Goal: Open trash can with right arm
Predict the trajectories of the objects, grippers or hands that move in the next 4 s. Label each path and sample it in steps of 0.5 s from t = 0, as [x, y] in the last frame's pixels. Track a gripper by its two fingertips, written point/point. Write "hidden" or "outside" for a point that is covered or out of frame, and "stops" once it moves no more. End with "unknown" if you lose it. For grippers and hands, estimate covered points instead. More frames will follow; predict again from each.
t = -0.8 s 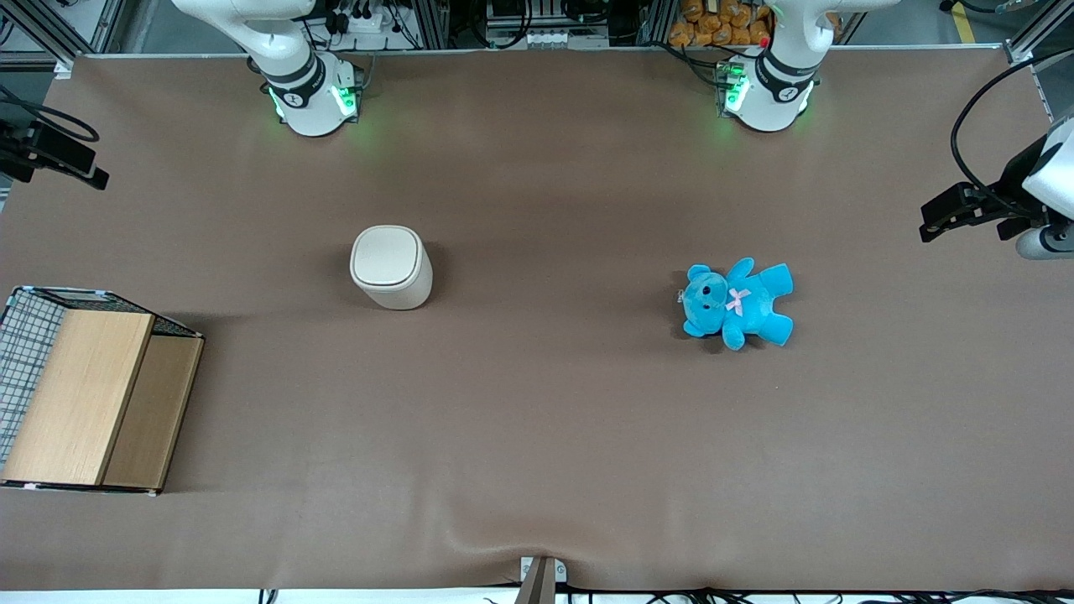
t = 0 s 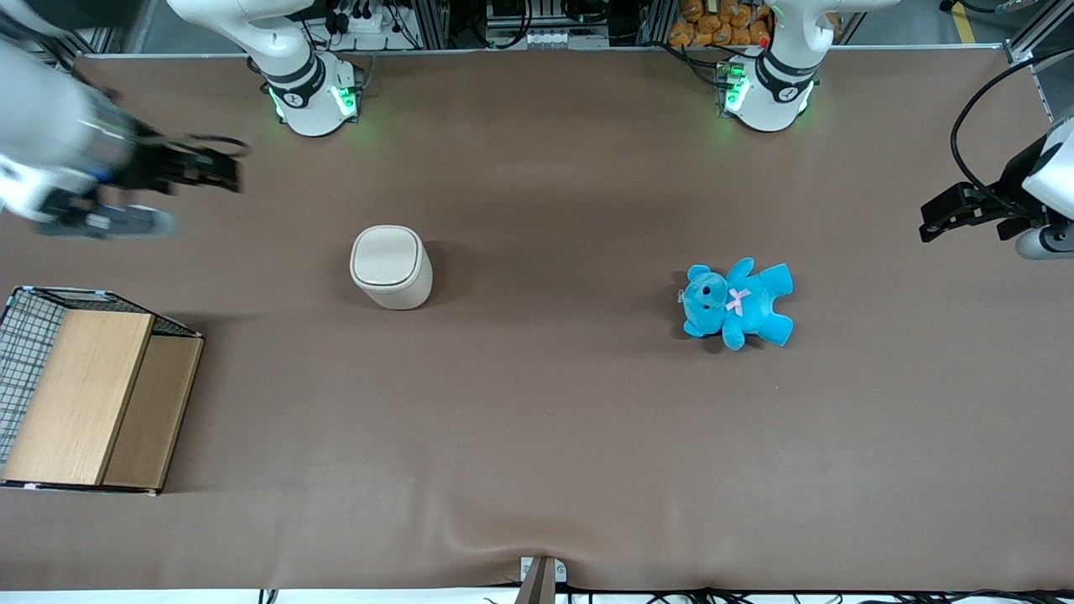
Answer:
gripper: [179, 189]/[241, 186] [308, 225]/[319, 225] [358, 248]/[358, 248] [381, 262]/[381, 262] [381, 262]/[381, 263] [327, 252]/[340, 254] [165, 254]/[220, 257] [35, 189]/[106, 195] [49, 176]/[119, 183]

